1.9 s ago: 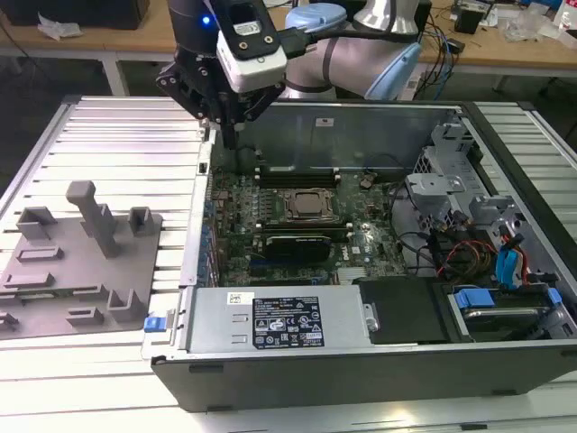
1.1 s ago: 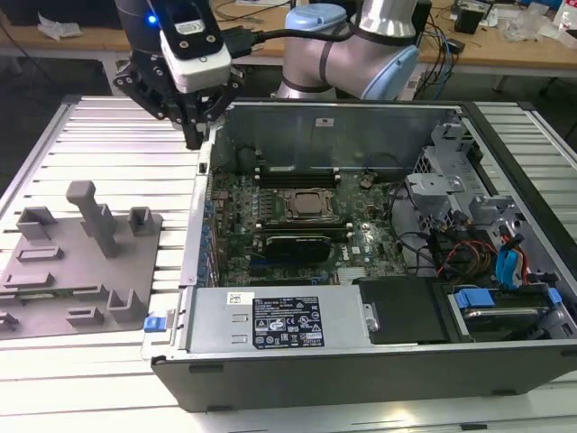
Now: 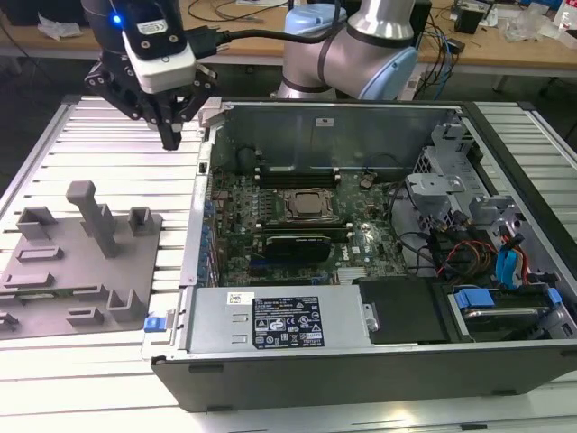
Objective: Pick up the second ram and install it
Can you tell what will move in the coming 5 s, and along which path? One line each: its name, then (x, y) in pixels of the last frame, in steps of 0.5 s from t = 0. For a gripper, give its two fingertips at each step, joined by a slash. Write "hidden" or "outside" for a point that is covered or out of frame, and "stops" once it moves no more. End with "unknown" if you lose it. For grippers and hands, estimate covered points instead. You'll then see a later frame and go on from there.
gripper: (171, 145)/(170, 145) (154, 145)/(154, 145) (133, 146)/(132, 146) (113, 146)/(113, 146) (101, 146)/(100, 146) (91, 147)/(90, 147) (84, 147)/(83, 147) (75, 147)/(75, 147) (67, 148)/(67, 148) (53, 148)/(53, 148) (38, 154)/(37, 154)

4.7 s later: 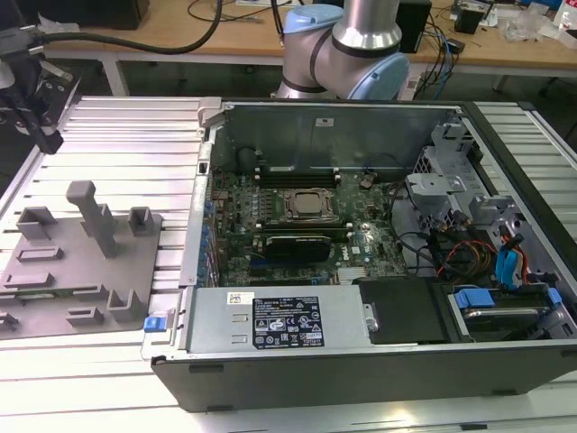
gripper: (49, 149)/(48, 149) (32, 157)/(31, 157) (22, 163)/(21, 163) (16, 166)/(15, 166) (8, 170)/(7, 170) (1, 175)/(1, 175) outside outside stops

